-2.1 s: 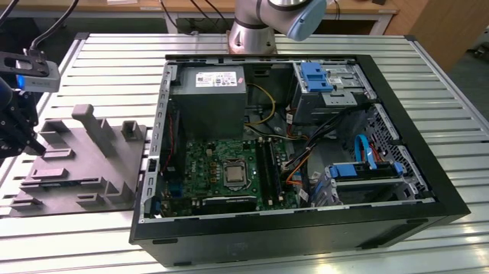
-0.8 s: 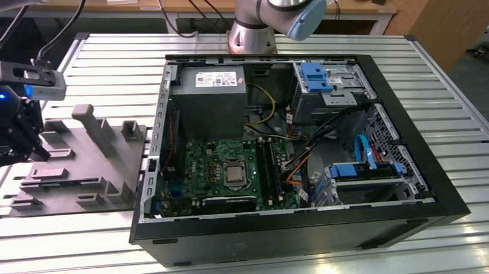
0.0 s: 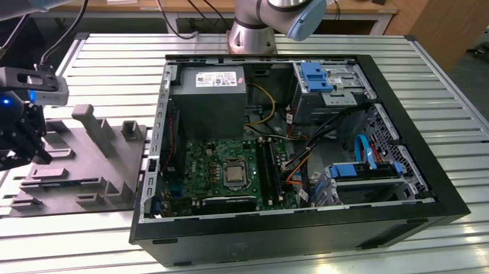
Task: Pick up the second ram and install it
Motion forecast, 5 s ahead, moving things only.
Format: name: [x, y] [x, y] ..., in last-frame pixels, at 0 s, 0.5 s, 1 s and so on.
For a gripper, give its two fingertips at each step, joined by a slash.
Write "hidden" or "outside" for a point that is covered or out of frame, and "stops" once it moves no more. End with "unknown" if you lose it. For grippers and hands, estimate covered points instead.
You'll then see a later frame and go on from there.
gripper: [49, 165]/[49, 165] [49, 167]/[49, 167] [50, 169]/[50, 170] [50, 171]/[50, 171] [50, 173]/[50, 173] [51, 175]/[51, 175] [52, 176]/[52, 176] [52, 178]/[52, 178] [52, 179]/[52, 179] stops

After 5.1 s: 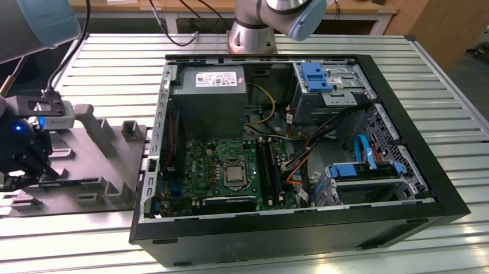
gripper: [55, 181]/[55, 181] [55, 182]/[54, 182] [55, 182]/[54, 183] [55, 182]/[54, 183] [57, 178]/[52, 188] [57, 178]/[53, 188] [57, 178]/[53, 188] [58, 180]/[55, 190] stops

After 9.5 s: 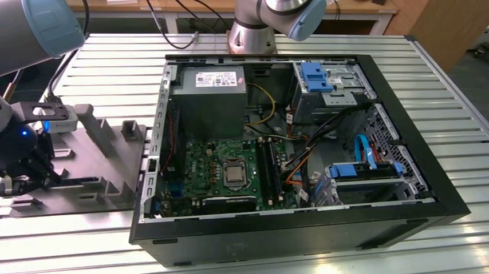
RAM stick: [60, 183] [58, 181] [56, 180] [53, 177] [49, 174] [45, 170] [40, 166] [35, 161] [31, 157] [28, 152] [24, 147]
gripper: [58, 185]/[58, 185] [57, 184]/[57, 185] [55, 182]/[54, 183] [51, 179]/[51, 180] [47, 176]/[47, 177] [43, 173]/[42, 174] [37, 168]/[37, 169] [31, 164]/[31, 165] [26, 160]/[26, 161] [21, 156]/[20, 157] [14, 151]/[14, 152]

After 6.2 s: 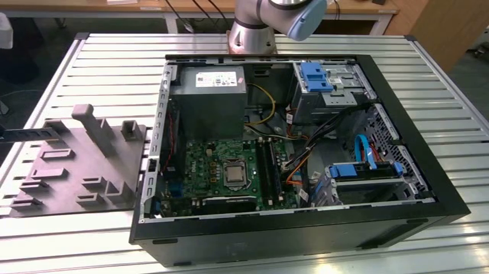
RAM stick: [15, 135] [12, 130] [10, 123] [8, 116] [6, 110] [5, 105] [4, 102] [4, 101] [4, 101] [6, 101] [8, 101]

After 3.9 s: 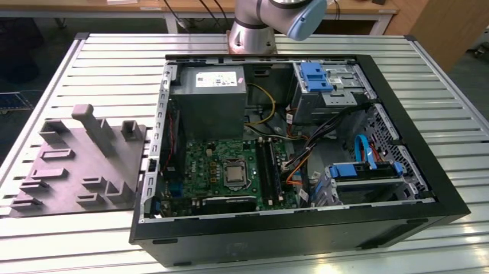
RAM stick: [4, 101] [5, 101] [8, 101] [11, 101] [16, 101] [21, 101] [26, 101] [32, 101] [38, 101] [44, 100] [52, 100]
gripper: outside outside outside outside outside [3, 106]/[3, 107] [11, 105]/[10, 106] [19, 105]/[19, 106] [29, 105]/[28, 106] [37, 105]/[37, 106] [47, 104]/[47, 105]

